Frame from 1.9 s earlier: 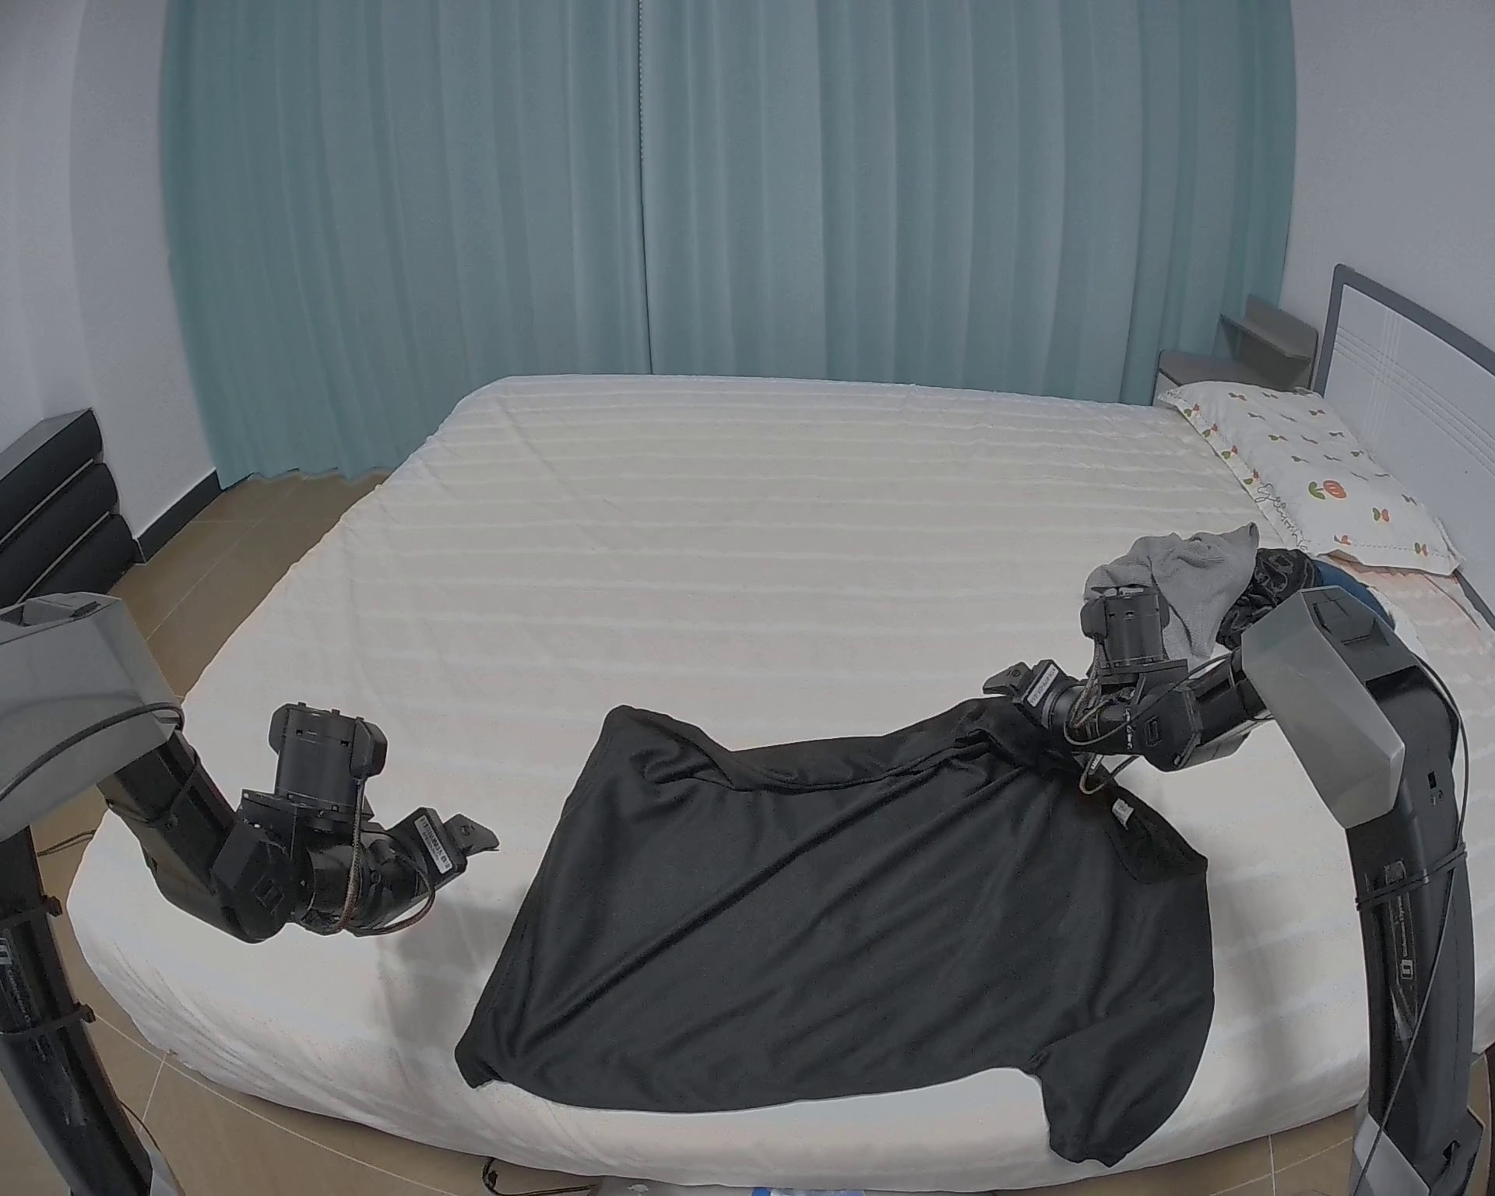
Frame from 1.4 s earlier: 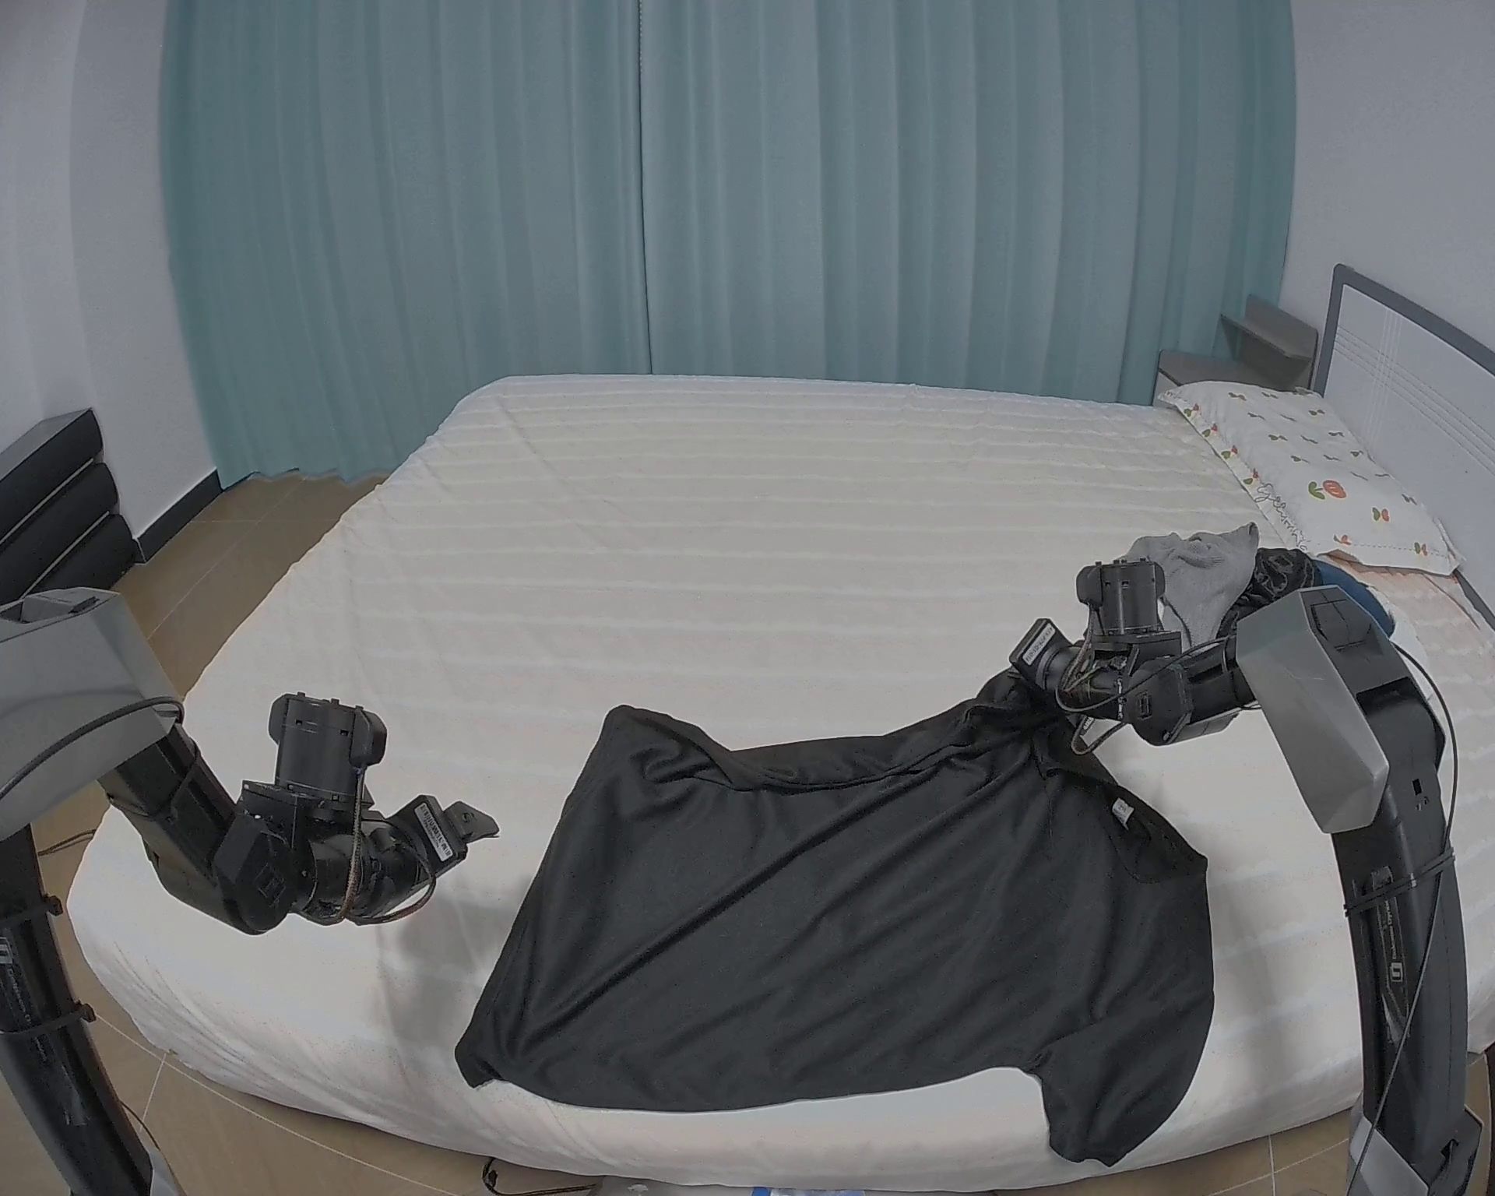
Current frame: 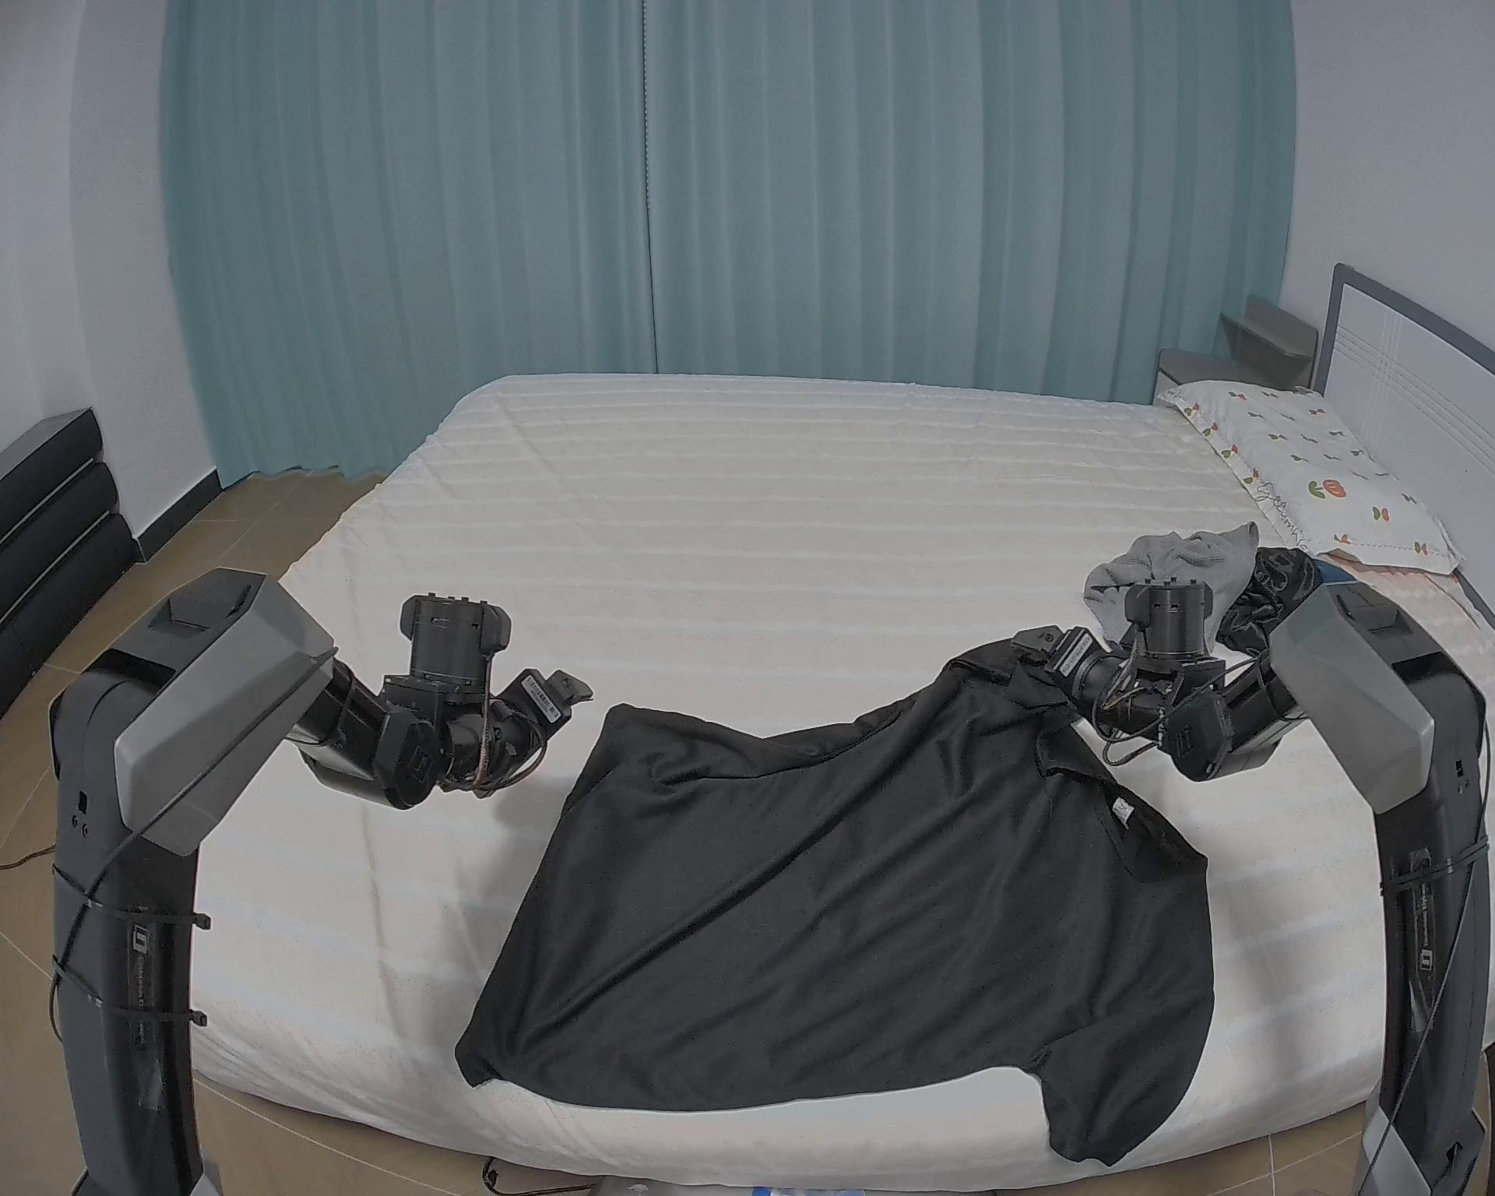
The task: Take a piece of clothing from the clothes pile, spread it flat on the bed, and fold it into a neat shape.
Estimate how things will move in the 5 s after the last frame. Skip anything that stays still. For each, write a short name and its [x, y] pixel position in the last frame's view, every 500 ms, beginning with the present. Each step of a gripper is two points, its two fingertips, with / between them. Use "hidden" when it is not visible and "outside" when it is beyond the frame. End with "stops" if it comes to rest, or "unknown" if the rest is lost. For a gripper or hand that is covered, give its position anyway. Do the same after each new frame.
black T-shirt: [869, 904] [869, 904] [869, 904] [869, 904] [869, 904] [865, 897] [855, 887] [845, 882] [834, 876] stops
robot's left gripper: [517, 761]/[587, 696] [569, 763]/[639, 705] [598, 739]/[602, 736] [561, 717]/[579, 702] [590, 771]/[648, 732] [572, 731]/[576, 728] [532, 703]/[536, 699] [499, 704]/[503, 700] [483, 703]/[487, 700] [490, 713]/[494, 710] [490, 722]/[494, 718]
robot's right gripper: [1023, 631]/[1074, 692] [1082, 662]/[1130, 728] [1098, 685]/[1145, 750] [1089, 696]/[1137, 760] [1081, 708]/[1129, 772] [1076, 718]/[1125, 780] [1063, 725]/[1116, 779] [1064, 707]/[1117, 759] [1012, 682]/[1069, 734] [946, 708]/[1010, 755] [1063, 659]/[1118, 712]

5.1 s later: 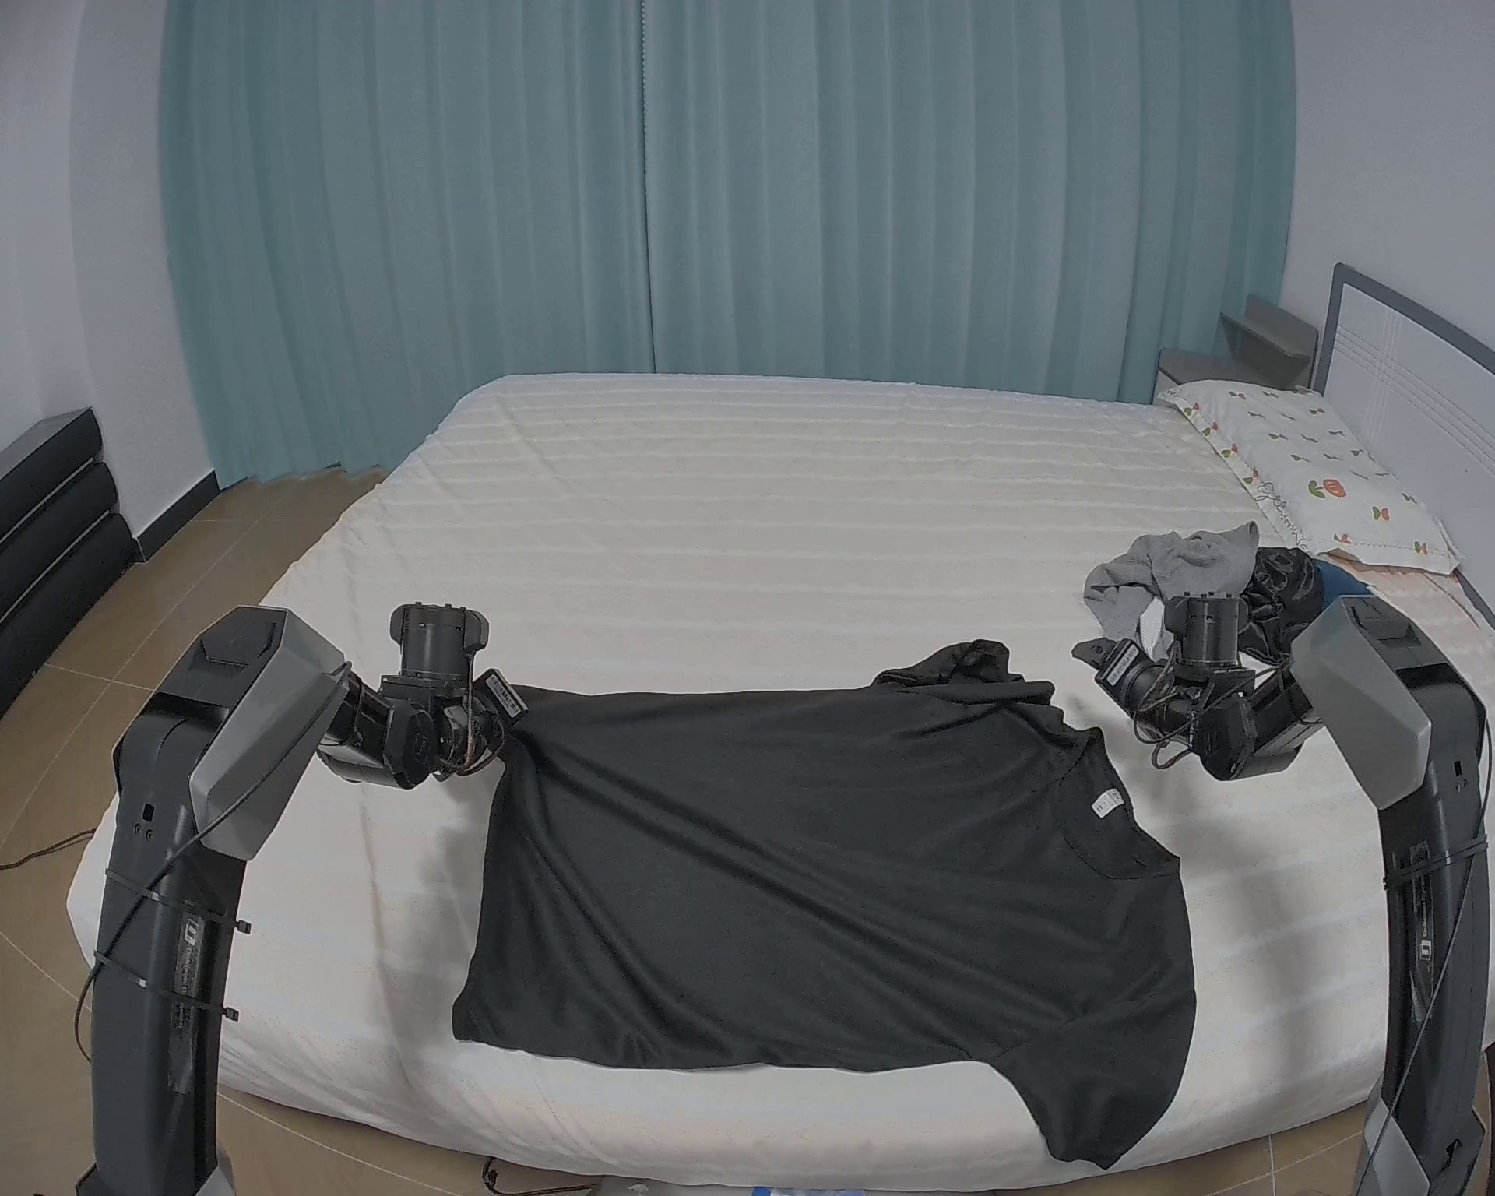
black T-shirt: [834, 876] [834, 876] [834, 876] [835, 875] [839, 872] [841, 871] [841, 871] [840, 852] [836, 827] [825, 828] [815, 834]
robot's left gripper: [490, 722]/[494, 719] [495, 722]/[499, 718] [500, 723]/[505, 719] [502, 722]/[507, 718] [506, 718]/[510, 714] [482, 744]/[547, 693] [461, 747]/[532, 687] [439, 859]/[517, 794] [444, 942]/[520, 874] [435, 970]/[516, 908] [428, 981]/[510, 928]
robot's right gripper: [1078, 644]/[1131, 700] [1046, 640]/[1101, 693] [1006, 634]/[1065, 682] [1024, 660]/[1046, 675] [1060, 609]/[1064, 611] [1030, 615]/[1086, 653] [1070, 648]/[1129, 694] [1118, 740]/[1170, 802] [1140, 785]/[1181, 857] [1132, 813]/[1179, 880] [1122, 840]/[1174, 899]

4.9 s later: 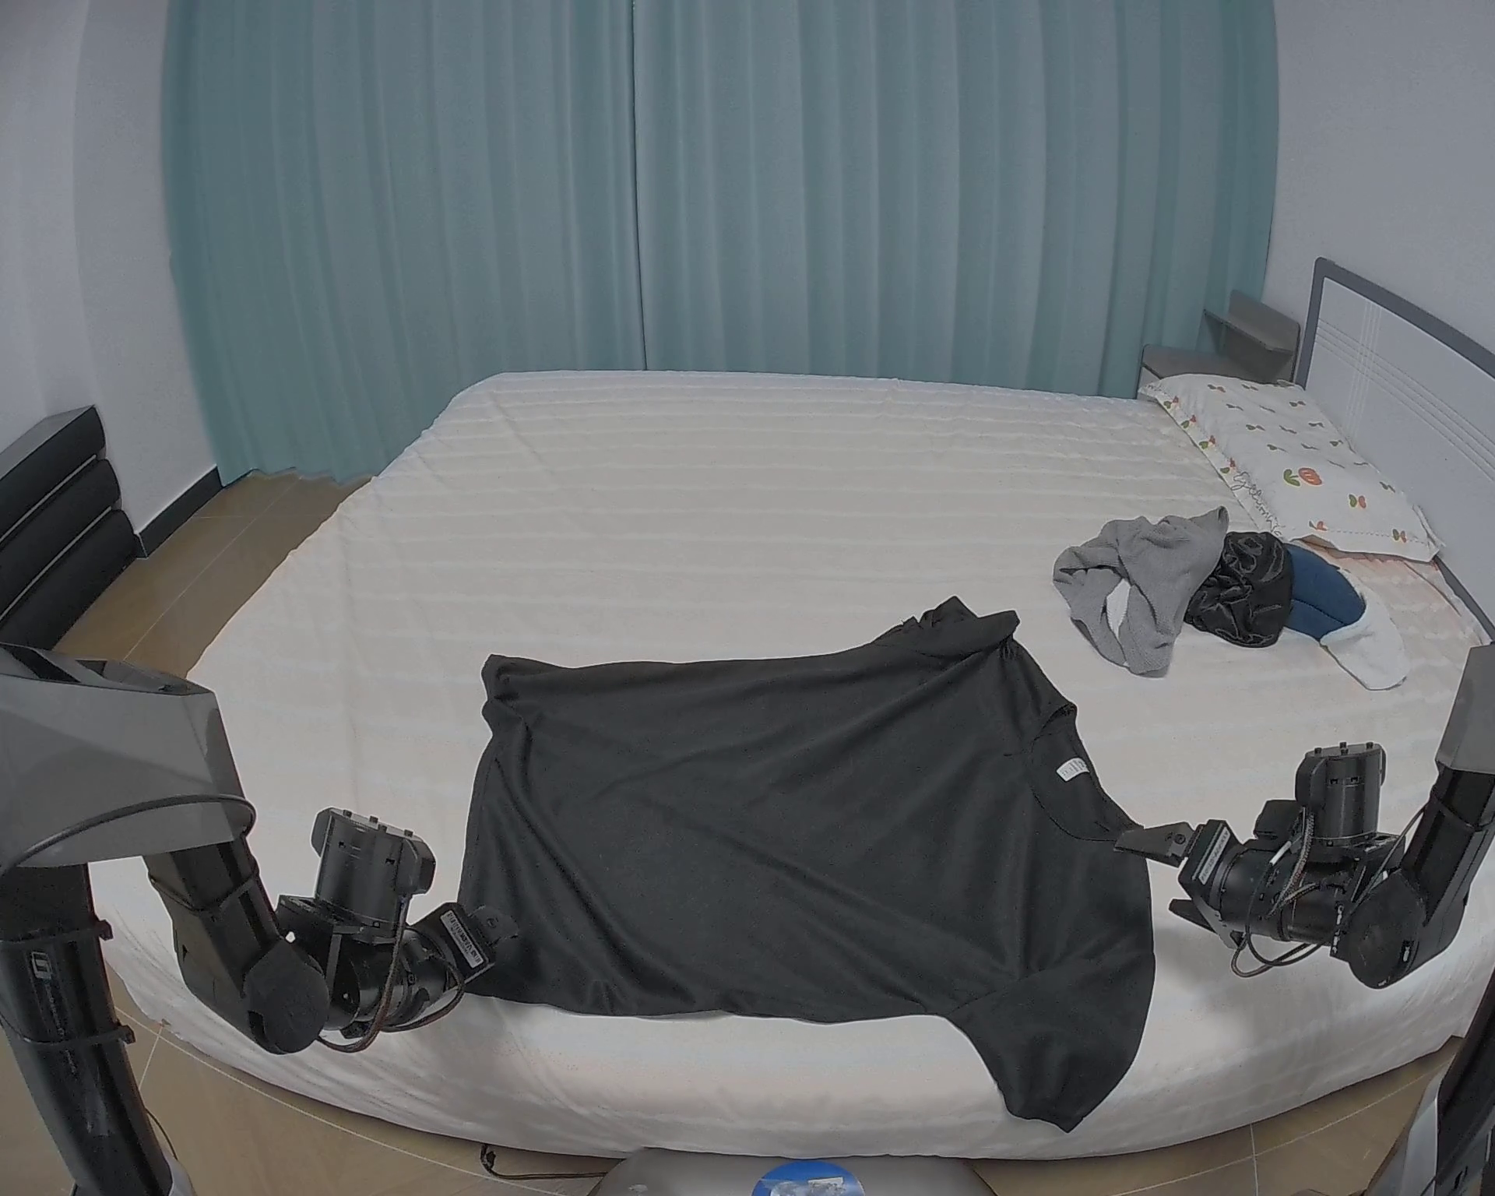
robot's left gripper: [424, 984]/[509, 929] [460, 976]/[466, 973] [439, 993]/[445, 991] [410, 976]/[416, 974] [405, 966]/[411, 964] [408, 965]/[414, 962] [408, 963]/[414, 961] [407, 964]/[413, 962] [406, 967]/[412, 965] [394, 989]/[401, 987] [377, 995]/[383, 994]
robot's right gripper: [1125, 832]/[1175, 894] [1114, 876]/[1172, 925] [1099, 909]/[1161, 950] [1131, 893]/[1135, 896] [1143, 829]/[1146, 831] [1108, 803]/[1159, 848] [1076, 882]/[1131, 926] [1055, 899]/[1110, 939] [1112, 947]/[1115, 949] [1152, 1006]/[1155, 1007] [1139, 1070]/[1142, 1070]

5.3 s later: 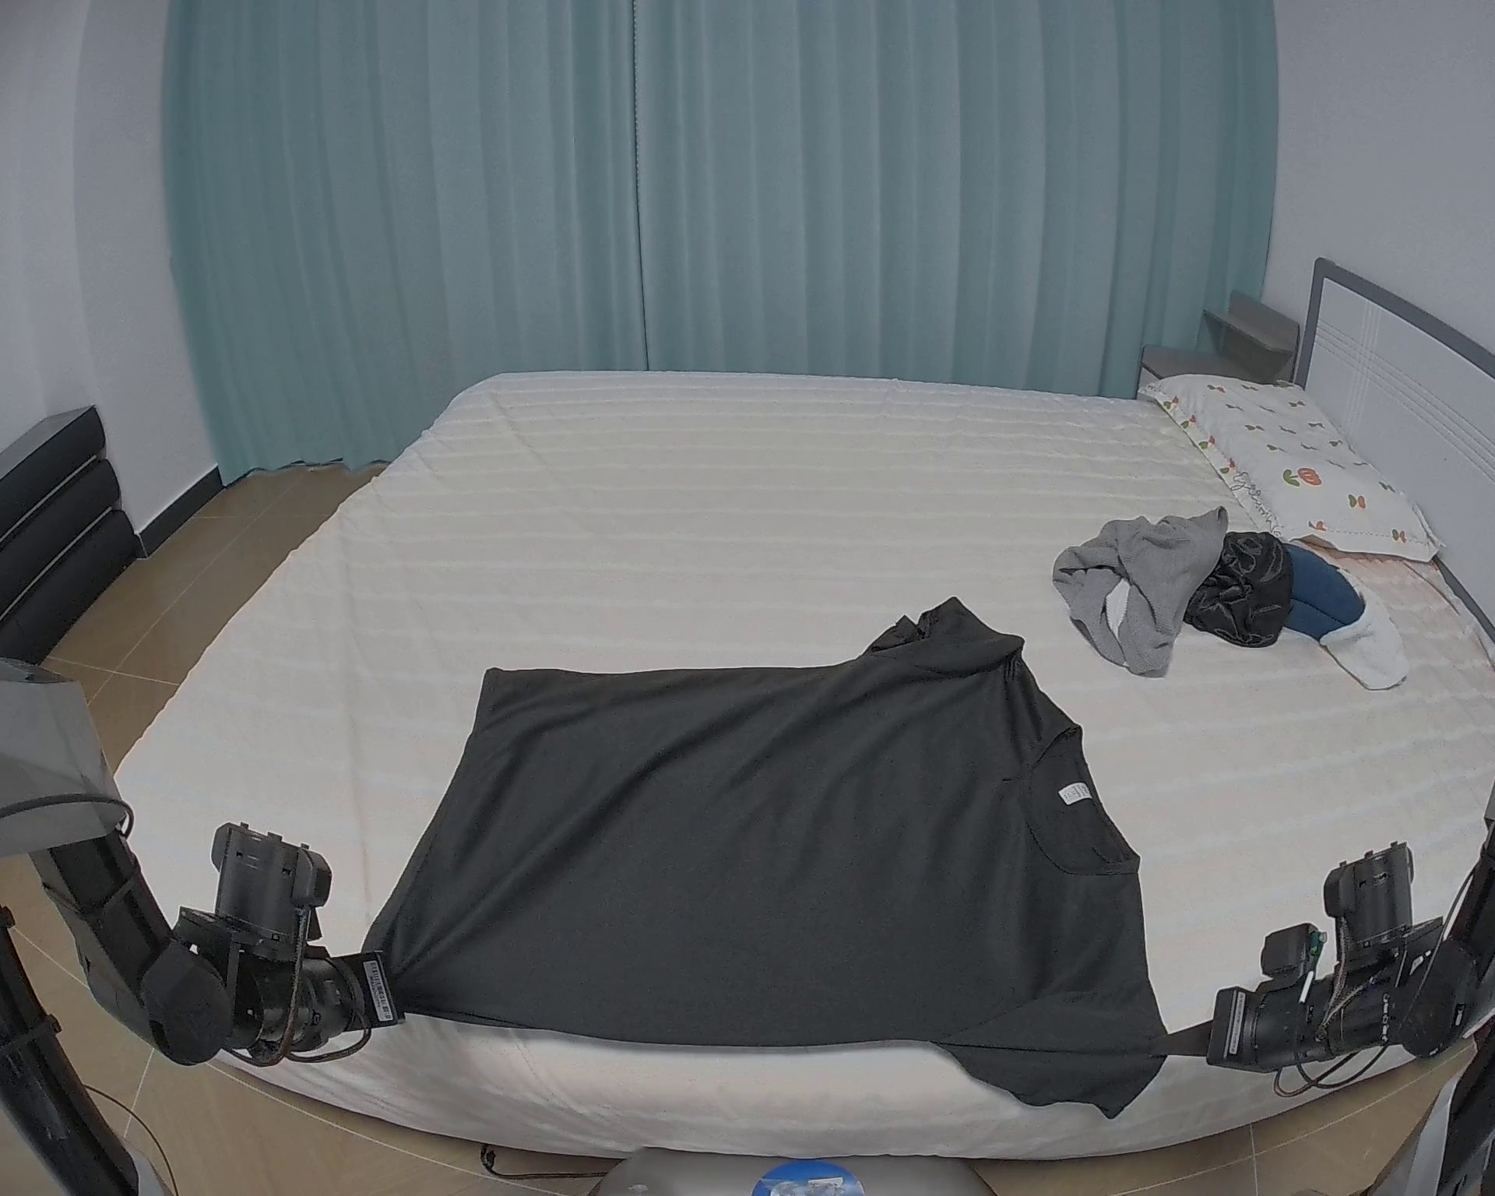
black T-shirt: [794, 857] [794, 864] [796, 851] [791, 857] [788, 871] [789, 879] [792, 885] [785, 885] [813, 895] [813, 934] [813, 934]
robot's left gripper: [370, 993]/[376, 992] [370, 1009]/[377, 1009] [359, 972]/[365, 971] [345, 994]/[352, 993] [356, 1021]/[363, 1021] [350, 1040]/[421, 1041] [341, 1011]/[446, 998] [348, 994]/[450, 973] [349, 987]/[450, 965] [361, 951]/[454, 908] [407, 817]/[488, 759]
robot's right gripper: [1157, 1037]/[1160, 1038] [1156, 1040]/[1159, 1041] [1177, 978]/[1180, 980] [1180, 992]/[1183, 993] [1177, 1026]/[1181, 1026] [1153, 1029]/[1171, 1031] [1142, 1008]/[1206, 1020] [1150, 994]/[1213, 1008] [1156, 966]/[1217, 986] [1159, 947]/[1217, 970] [1157, 946]/[1213, 976]

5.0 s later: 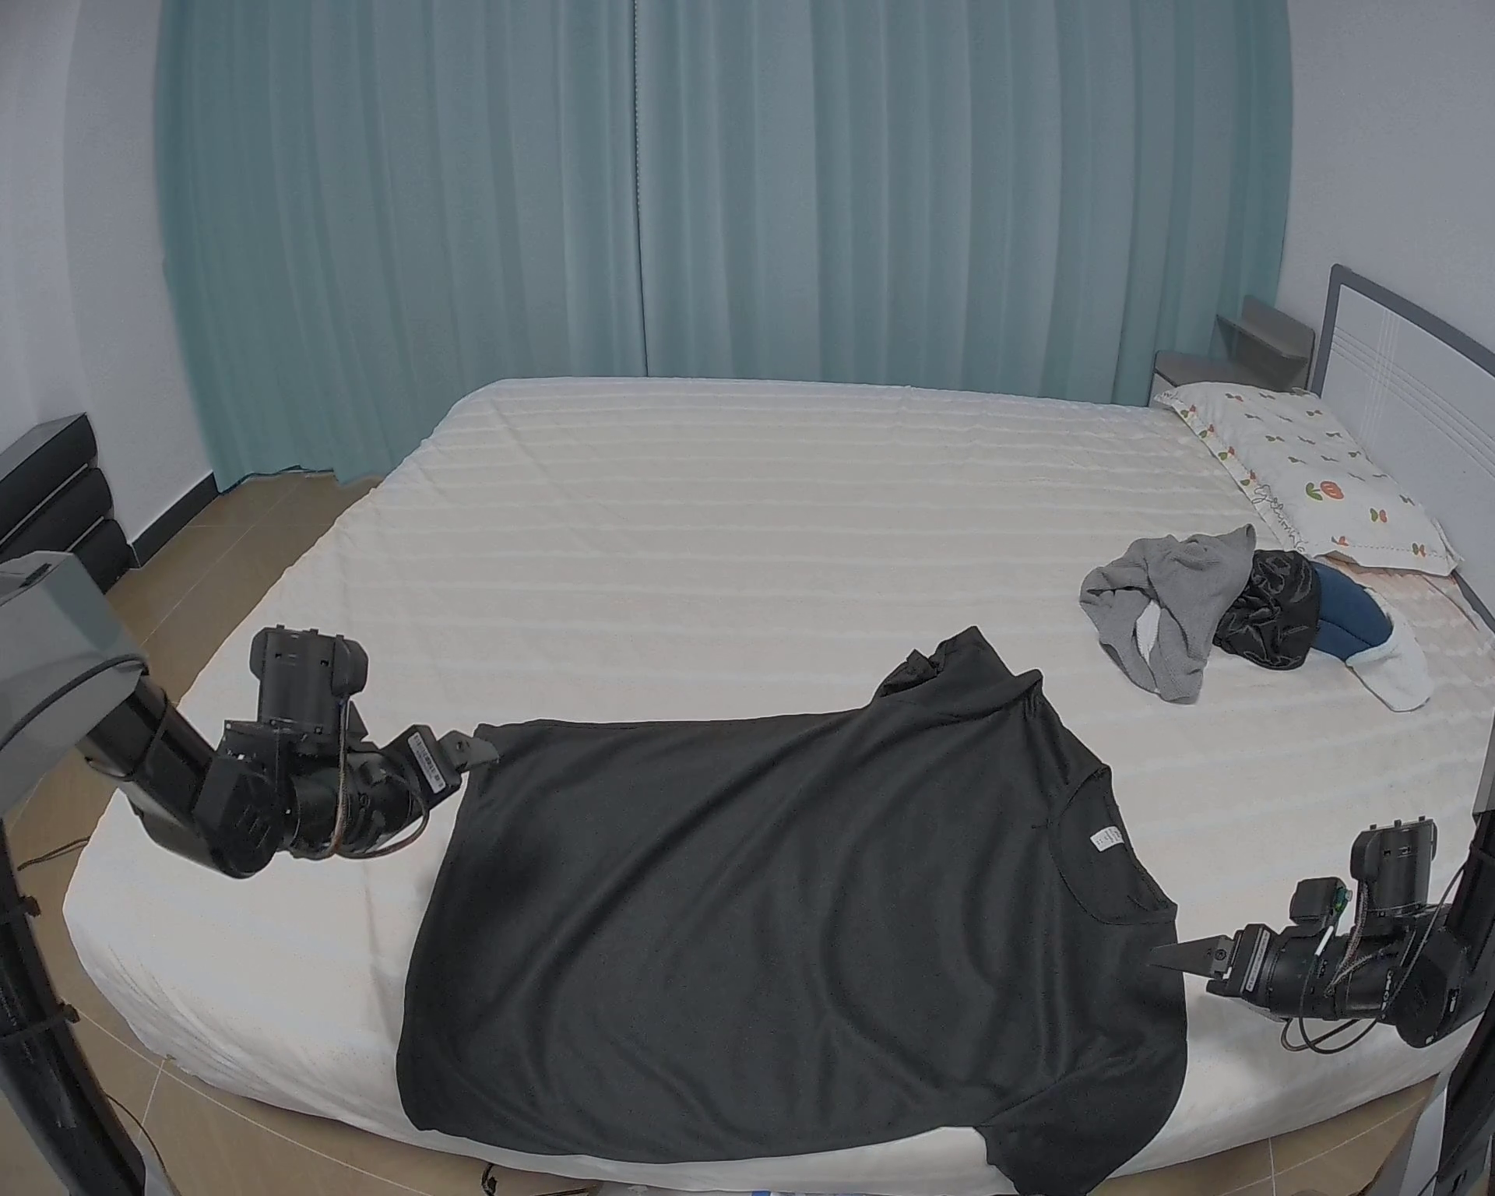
black T-shirt: [813, 934] [813, 934] [811, 930] [810, 926] [807, 921] [802, 910] [799, 905] stops
robot's left gripper: [407, 817]/[488, 759] [440, 740]/[509, 682] [452, 758]/[511, 697] [488, 729]/[491, 726] [462, 682]/[465, 678] [448, 647]/[450, 643] [450, 657]/[452, 653] [453, 669]/[456, 665] stops
robot's right gripper: [1157, 946]/[1213, 976] [1152, 955]/[1208, 986] [1149, 960]/[1205, 991] [1148, 950]/[1204, 980] [1143, 815]/[1202, 851] [1066, 708]/[1129, 745] [1017, 691]/[1079, 728] [1070, 715]/[1073, 717] [1090, 689]/[1092, 691] [1090, 658]/[1093, 660] [1076, 646]/[1079, 648]

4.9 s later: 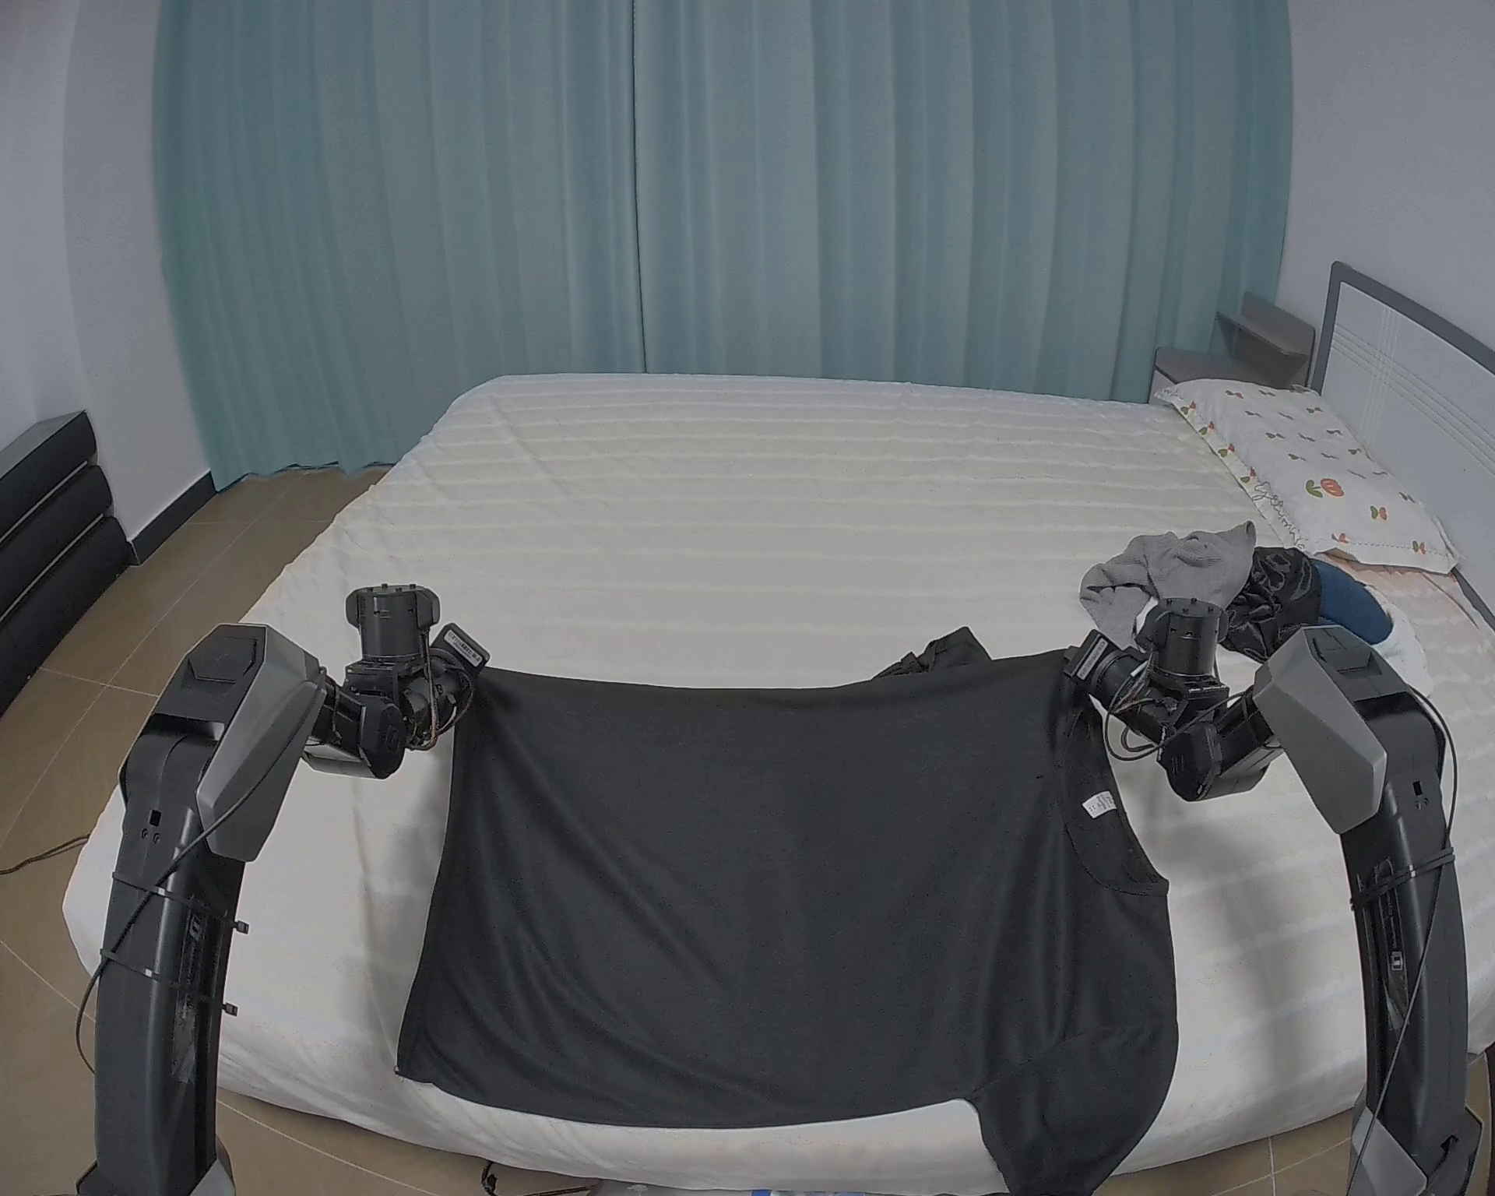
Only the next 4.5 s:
black T-shirt: [799, 895] [799, 899] [799, 898] [800, 880] [802, 842] [793, 845] [783, 848] stops
robot's left gripper: [463, 668]/[465, 664] [445, 705]/[489, 644] [418, 740]/[467, 666] [397, 866]/[452, 786] [395, 907]/[449, 825] [391, 949]/[460, 887] [377, 994]/[454, 948] [379, 1007]/[457, 963] [398, 1000]/[430, 982] [397, 988]/[402, 986]
robot's right gripper: [1079, 643]/[1081, 646] [1048, 647]/[1099, 687] [1073, 699]/[1129, 750] [1123, 803]/[1177, 861] [1129, 871]/[1182, 928] [1125, 889]/[1178, 945] [1121, 896]/[1175, 951] [1116, 889]/[1168, 941] [1113, 900]/[1165, 952] [1113, 903]/[1166, 954]

